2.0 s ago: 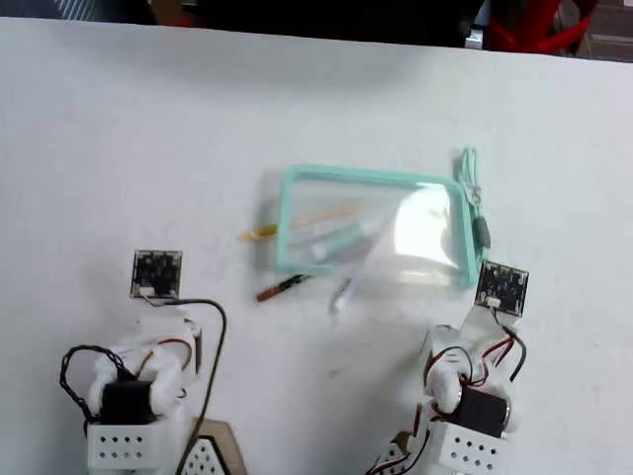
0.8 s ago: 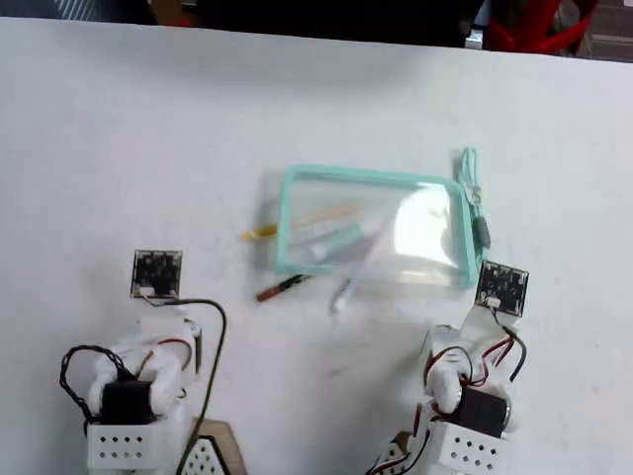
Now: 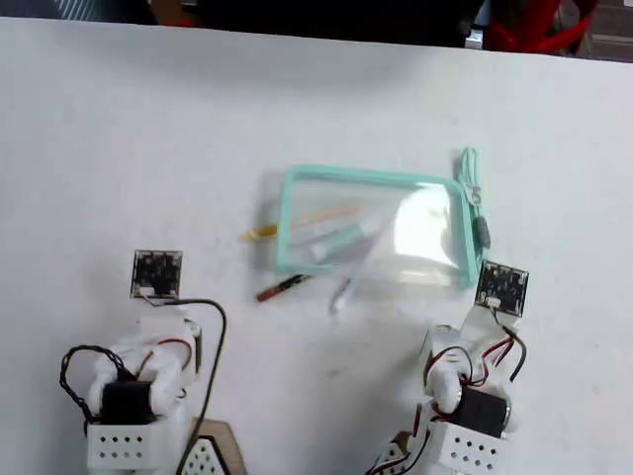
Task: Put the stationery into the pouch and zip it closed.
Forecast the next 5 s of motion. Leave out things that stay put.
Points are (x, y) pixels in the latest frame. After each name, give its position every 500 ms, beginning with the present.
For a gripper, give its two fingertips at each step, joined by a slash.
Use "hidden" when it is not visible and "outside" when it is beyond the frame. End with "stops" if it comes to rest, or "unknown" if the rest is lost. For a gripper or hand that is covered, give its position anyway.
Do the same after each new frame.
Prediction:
right gripper: (441, 327)/(448, 329) (441, 327)/(448, 329) (441, 327)/(448, 329) (441, 327)/(448, 329) (441, 327)/(448, 329) (441, 327)/(448, 329) (441, 327)/(448, 329) (441, 327)/(448, 329) (425, 317)/(432, 318) (415, 240)/(422, 241) (420, 246)/(426, 247)

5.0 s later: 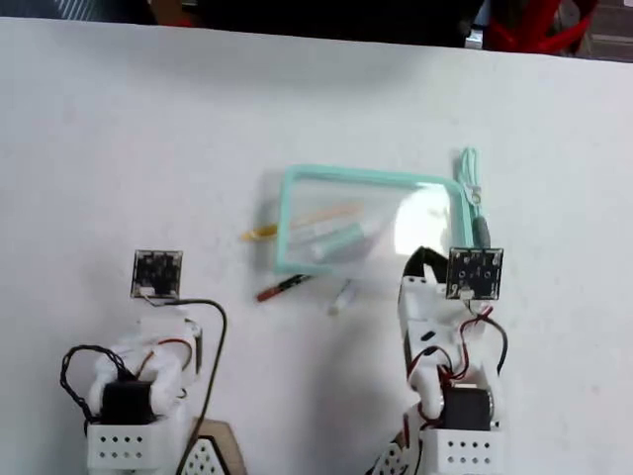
left gripper: (176, 316)/(183, 316) (179, 311)/(186, 311) (160, 270)/(167, 271) (154, 253)/(171, 259) (196, 219)/(228, 227) (223, 221)/(255, 229) (250, 223)/(282, 232) (254, 224)/(284, 232) (252, 224)/(280, 231) (250, 224)/(276, 231) (239, 220)/(266, 227)
right gripper: (420, 246)/(426, 247) (433, 247)/(439, 248) (433, 247)/(439, 248) (433, 247)/(439, 248) (433, 247)/(439, 248) (450, 249)/(467, 254) (466, 251)/(495, 259) (464, 253)/(495, 260) (457, 256)/(488, 259) (450, 259)/(481, 258) (466, 245)/(494, 246)

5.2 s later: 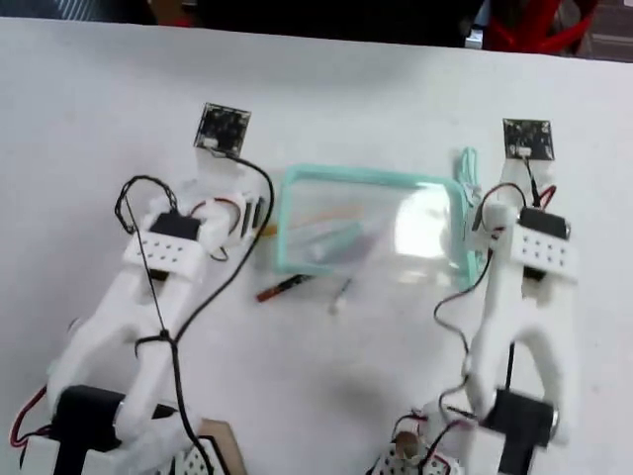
clear pouch with mint-green zipper: (375, 227) (375, 227) (375, 227) (375, 228) (374, 229) (374, 231) (377, 231) (369, 226) (341, 223) (312, 220) (285, 229)
left gripper: (233, 219)/(261, 225) (233, 219)/(261, 225) (233, 219)/(261, 225) (233, 219)/(261, 225) (233, 219)/(261, 225) (233, 219)/(261, 225) (239, 217)/(267, 223) (254, 220)/(286, 233) (272, 234)/(311, 265) (291, 248)/(336, 297) (280, 234)/(331, 281)
right gripper: (475, 237)/(501, 239) (473, 231)/(497, 234) (467, 227)/(491, 229) (470, 228)/(492, 229) (476, 230)/(494, 229) (484, 232)/(497, 230) (496, 223)/(506, 221) (485, 202)/(496, 199) (434, 184)/(445, 180) (382, 165)/(395, 161) (322, 161)/(337, 155)

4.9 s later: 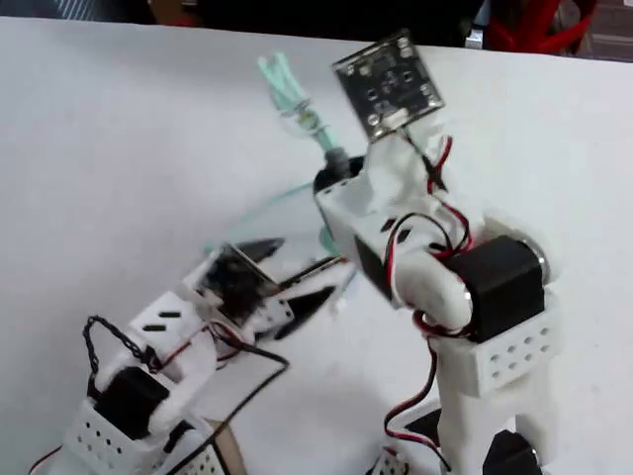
clear pouch with mint-green zipper: (289, 228) (270, 235) (270, 235) (262, 229) (251, 234) (239, 241) (231, 249) (222, 256) (221, 255) (222, 251) (224, 246)
left gripper: (285, 238)/(334, 287) (261, 218)/(318, 256) (263, 211)/(318, 257) (228, 201)/(288, 233) (216, 206)/(273, 228) (210, 216)/(261, 229) (204, 233)/(253, 242) (194, 248)/(230, 252) stops
right gripper: (330, 164)/(346, 158) (287, 148)/(303, 142) (278, 143)/(298, 135) (273, 165)/(294, 154) (263, 162)/(283, 152) (251, 152)/(270, 143) (240, 155)/(258, 147) (225, 164)/(242, 154) (227, 156)/(243, 146) (233, 142)/(249, 133) (247, 124)/(262, 116)

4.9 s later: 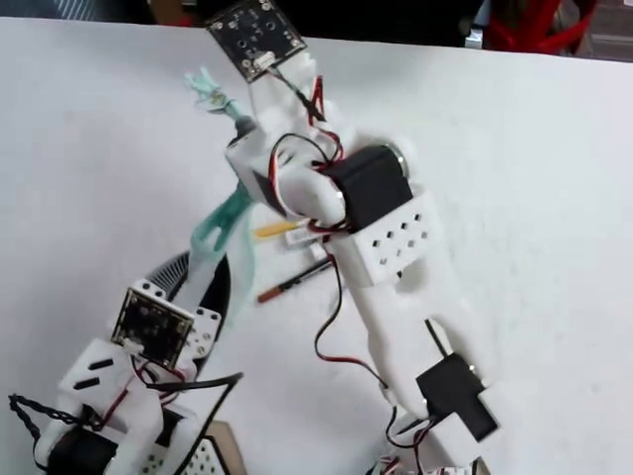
clear pouch with mint-green zipper: (223, 248) (228, 240) (229, 239) (230, 237) (230, 237) (231, 245) (214, 245) (202, 233) (197, 214) (206, 205) (214, 206)
left gripper: (195, 249)/(226, 252) (195, 249)/(226, 252) (195, 250)/(226, 253) (196, 250)/(228, 254) (196, 250)/(228, 255) (197, 246)/(254, 266) (199, 242)/(226, 250) (194, 232)/(210, 234) (184, 210)/(200, 211) (194, 195)/(208, 197) (199, 202)/(222, 205)
right gripper: (238, 132)/(253, 124) (269, 106)/(283, 98) (281, 99)/(296, 92) (300, 88)/(314, 82) (301, 92)/(315, 86) (261, 123)/(276, 115) (249, 129)/(283, 116) (289, 126)/(335, 113) (358, 148)/(395, 142) (386, 183)/(414, 183) (389, 201)/(416, 206)

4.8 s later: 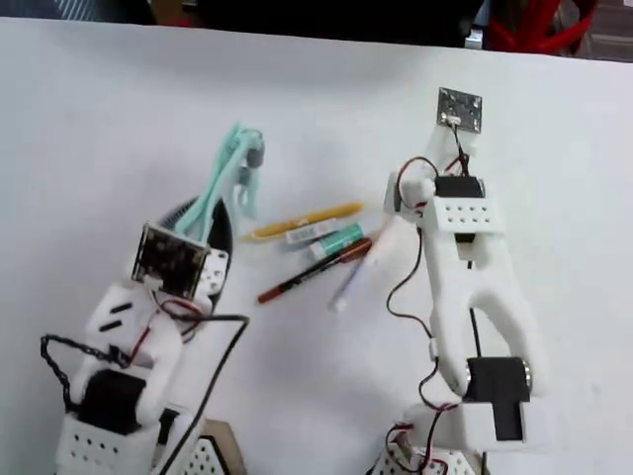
clear pouch with mint-green zipper: (215, 203) (213, 211) (212, 217) (212, 217) (213, 217) (215, 217) (218, 218) (218, 218) (218, 218) (216, 216) (214, 213)
pastel pink and lavender pen: (369, 261) (369, 261) (369, 261) (368, 258) (369, 259) (378, 260) (391, 257) (397, 244) (403, 231) (408, 216) (412, 204)
left gripper: (206, 194)/(220, 197) (188, 214)/(226, 217) (174, 230)/(232, 233) (175, 231)/(232, 234) (175, 232)/(232, 235) (178, 233)/(235, 236) (181, 235)/(238, 238) (181, 235)/(238, 238) (181, 235)/(238, 238) (179, 232)/(237, 235) (176, 230)/(234, 232)
right gripper: (393, 198)/(420, 203) (384, 205)/(410, 212) (380, 211)/(403, 219) (388, 213)/(408, 221) (393, 214)/(408, 221) (407, 216)/(418, 222) (427, 216)/(436, 222) (438, 206)/(448, 211) (449, 197)/(460, 201) (460, 185)/(472, 188) (469, 175)/(481, 177)

